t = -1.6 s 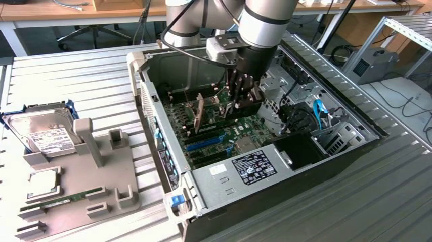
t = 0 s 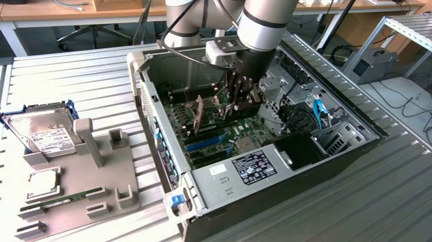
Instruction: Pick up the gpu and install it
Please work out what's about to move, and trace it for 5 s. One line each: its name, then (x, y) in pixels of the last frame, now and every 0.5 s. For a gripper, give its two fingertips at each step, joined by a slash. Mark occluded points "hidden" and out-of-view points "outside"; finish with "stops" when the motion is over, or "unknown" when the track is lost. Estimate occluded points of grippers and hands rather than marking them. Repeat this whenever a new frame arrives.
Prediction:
black graphics card: (229, 114) (226, 115) (224, 116) (222, 117) (219, 119) (217, 119) stops
gripper: (231, 108)/(234, 113) (230, 109)/(233, 114) (227, 110)/(230, 115) (224, 111)/(227, 116) (222, 112)/(225, 117) (220, 113)/(222, 118) (219, 114)/(221, 119) (219, 115)/(221, 121) stops

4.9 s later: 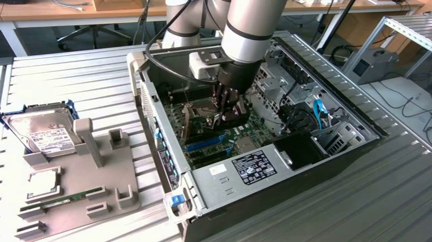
black graphics card: (217, 122) (216, 123) (214, 124) (212, 125) (210, 126) (209, 127) (207, 128) (206, 129) (205, 130) stops
gripper: (220, 117)/(222, 123) (219, 118)/(222, 123) (217, 118)/(220, 123) (215, 119)/(218, 124) (213, 120)/(216, 125) (211, 121)/(214, 126) (210, 123)/(213, 128) (210, 125)/(212, 130) (209, 126)/(211, 131) stops

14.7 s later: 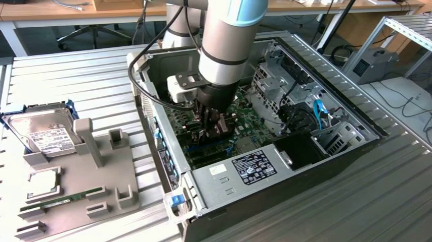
gripper: (204, 133)/(207, 138) (203, 131)/(207, 139) (203, 129)/(209, 141) (203, 122)/(210, 134) (204, 119)/(210, 130) (209, 121)/(212, 126) (215, 122)/(215, 122) (215, 122)/(215, 122) (214, 122)/(214, 122) (207, 125)/(207, 125) (202, 127)/(202, 127)

